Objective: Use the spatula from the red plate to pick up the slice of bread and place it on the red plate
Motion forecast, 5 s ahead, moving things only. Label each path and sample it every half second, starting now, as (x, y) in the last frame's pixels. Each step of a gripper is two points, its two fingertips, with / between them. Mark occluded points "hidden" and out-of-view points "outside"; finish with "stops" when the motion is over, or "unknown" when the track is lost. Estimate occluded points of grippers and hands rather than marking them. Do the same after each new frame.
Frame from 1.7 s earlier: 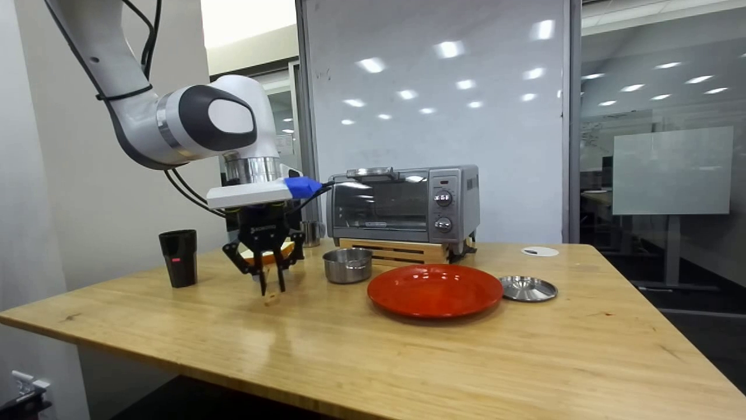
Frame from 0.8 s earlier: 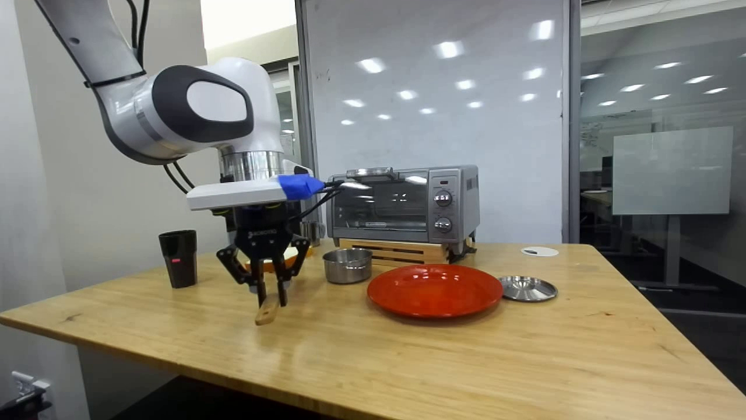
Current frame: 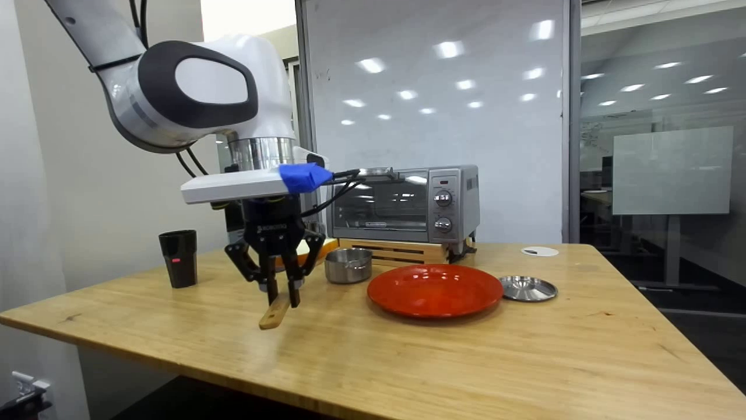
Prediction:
wooden spatula: (289, 291) (301, 298) (313, 305) (324, 310) (334, 315) (346, 317) (361, 313) (364, 319) (362, 304) (355, 295) (352, 295)
slice of bread: (303, 252) (325, 253) (345, 253) (363, 255) (379, 258) (395, 263) (407, 271) (413, 285) (411, 279) (405, 277) (404, 282)
gripper: (293, 306)/(276, 308) (300, 317)/(283, 317) (308, 327)/(291, 325) (311, 332)/(294, 329) (313, 343)/(297, 337) (333, 340)/(319, 335) (342, 337)/(329, 330) (341, 343)/(328, 336) (343, 323)/(331, 316) (331, 309)/(319, 302) (331, 310)/(320, 303)

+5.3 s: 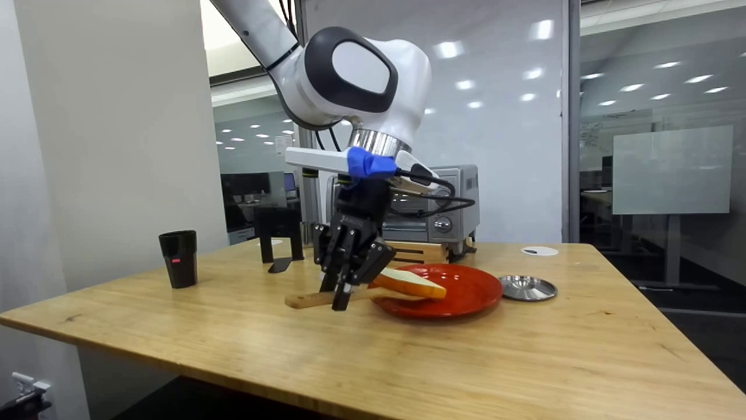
wooden spatula: (356, 295) (369, 297) (384, 285) (388, 283) (386, 276) (386, 262) (378, 254) (356, 246) (324, 239) (306, 238) (294, 246)
gripper: (336, 310)/(324, 304) (350, 310)/(336, 304) (373, 293)/(358, 289) (373, 291)/(356, 289) (376, 281)/(359, 279) (383, 263)/(364, 262) (380, 250)/(359, 250) (352, 237)/(329, 237) (317, 227)/(292, 227) (310, 233)/(288, 235) (306, 250)/(289, 254)

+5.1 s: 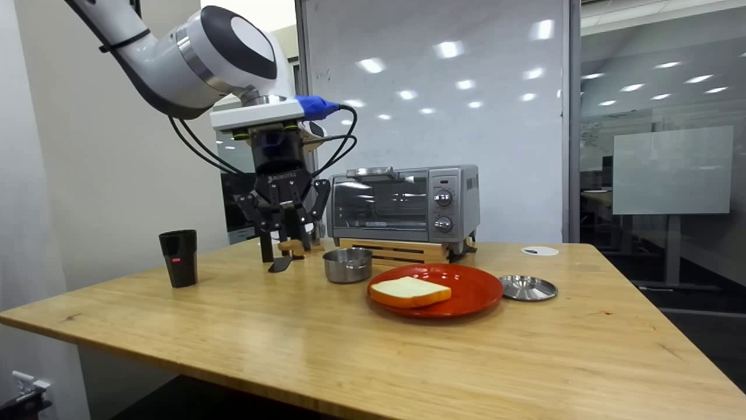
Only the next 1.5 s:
wooden spatula: (293, 247) (286, 263) (294, 288) (298, 317)
gripper: (305, 252)/(288, 256) (298, 271)/(281, 274) (305, 297)/(290, 301) (308, 316)/(288, 322)

